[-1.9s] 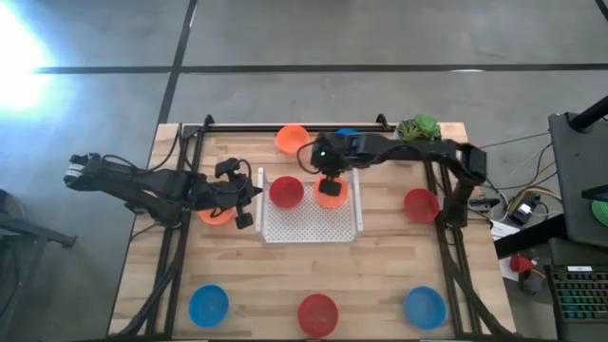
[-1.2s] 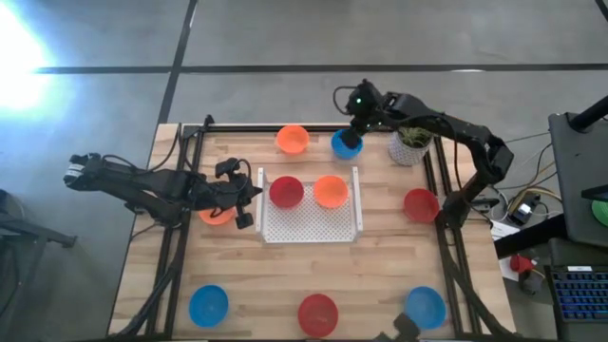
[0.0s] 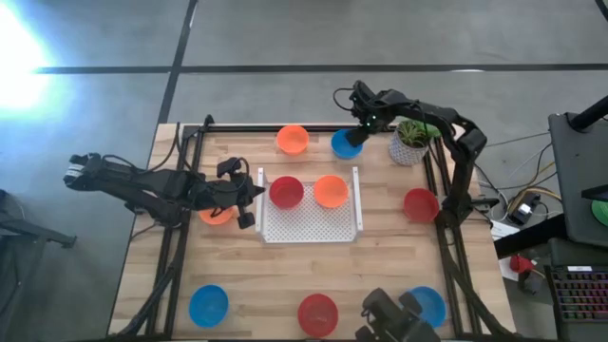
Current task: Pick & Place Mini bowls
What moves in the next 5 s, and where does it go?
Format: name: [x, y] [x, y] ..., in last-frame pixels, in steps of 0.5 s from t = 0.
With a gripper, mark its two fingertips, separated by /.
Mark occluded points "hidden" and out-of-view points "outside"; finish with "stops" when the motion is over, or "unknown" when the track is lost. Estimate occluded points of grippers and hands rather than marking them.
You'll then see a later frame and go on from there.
blue mini bowl: [347, 143] [348, 143] [351, 141] [340, 157] [329, 173] [322, 187] [317, 199] [313, 212] [312, 219] stops
robot's right gripper: [360, 138]/[366, 134] [359, 146]/[362, 144] [360, 133]/[360, 133] [358, 121]/[358, 121] [337, 150]/[337, 150] [321, 181]/[321, 181] [314, 194]/[314, 194] [313, 197]/[313, 197] [312, 204]/[312, 204] [312, 207]/[312, 206] [311, 207]/[312, 201]

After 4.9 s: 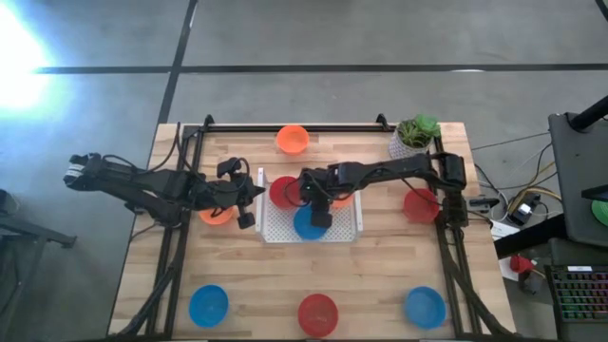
orange mini bowl: [217, 209] [217, 209] [217, 209] [217, 209] [217, 209] [217, 209] [217, 209] [218, 209] [218, 207] [221, 200] [231, 182]
robot's left gripper: [265, 190]/[265, 190] [264, 190]/[264, 190] [255, 192]/[255, 192] [230, 206]/[230, 206] [226, 206]/[226, 206] [225, 203]/[228, 206] [220, 207]/[224, 211] [226, 214]/[230, 218] [224, 216]/[228, 220] [230, 215]/[230, 215] [237, 195]/[237, 195]
robot's right gripper: [311, 209]/[312, 203] [314, 192]/[315, 190] [332, 188]/[332, 188] [337, 202]/[337, 202] [338, 210]/[338, 210] stops

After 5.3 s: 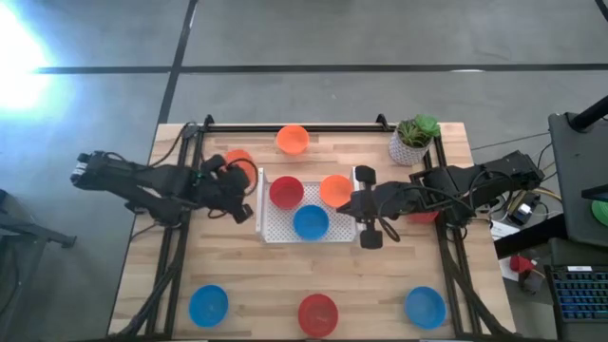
orange mini bowl: [238, 168] [257, 166] [275, 164] [282, 163] [285, 163] [289, 162] [290, 161] [291, 161] [291, 161] [293, 161] [298, 158]
robot's left gripper: [250, 184]/[250, 184] [269, 173]/[269, 173] [280, 175]/[280, 175] [282, 175]/[282, 175] [285, 174]/[285, 174] stops
robot's right gripper: [338, 211]/[338, 211] [335, 188]/[335, 188] [325, 179]/[326, 177] [307, 168]/[309, 158] [302, 163]/[304, 153] [303, 152]/[306, 144] [305, 147]/[305, 147] [305, 147]/[305, 147] [305, 147]/[305, 147] [305, 147]/[305, 147] [309, 142]/[309, 142]

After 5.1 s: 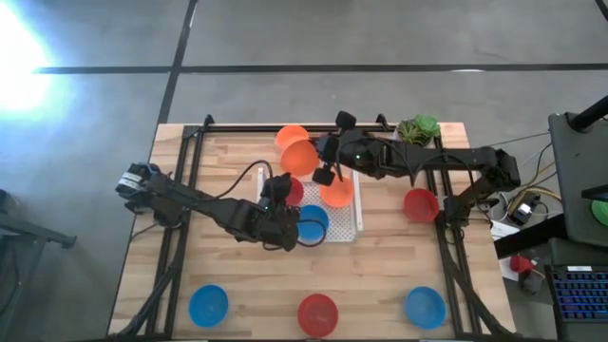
orange mini bowl: [299, 157] [309, 161] [320, 165] [330, 169] [332, 174] [333, 179] [335, 184] stops
robot's left gripper: [288, 173]/[287, 176] [288, 174]/[288, 177] [286, 172]/[287, 176] [271, 161]/[275, 165] [265, 156]/[269, 161] stops
robot's right gripper: [310, 139]/[310, 139] [319, 128]/[319, 128] [334, 125]/[334, 125] [335, 153]/[336, 153] [333, 166]/[333, 166] [337, 168]/[337, 167] [338, 168]/[338, 168] [337, 170]/[338, 166] [333, 169]/[334, 163] [332, 173]/[332, 168] [331, 174]/[332, 169]

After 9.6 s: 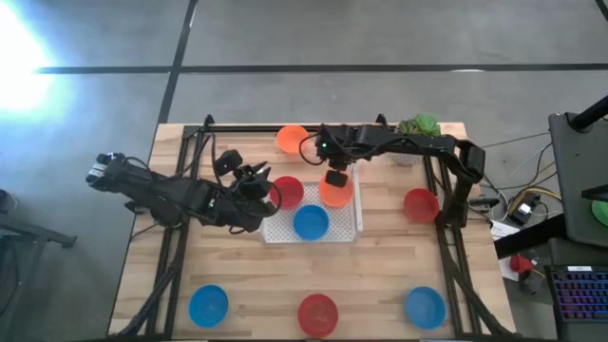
robot's left gripper: [266, 161]/[269, 166] [254, 163]/[258, 168] [247, 179]/[249, 184] [247, 178]/[249, 183] [247, 178]/[249, 184] [247, 178]/[249, 184] [247, 177]/[249, 182] [240, 184]/[243, 189] [231, 210]/[233, 215] [218, 244]/[218, 249] [220, 267]/[219, 273]
robot's right gripper: [333, 161]/[334, 158] [336, 157]/[337, 153] [338, 160]/[338, 157] [331, 169]/[332, 166] [333, 166]/[333, 162] [336, 170]/[337, 167] [333, 168]/[333, 164] [336, 167]/[337, 163] [346, 181]/[346, 177] [347, 185]/[347, 180] [347, 200]/[346, 196]

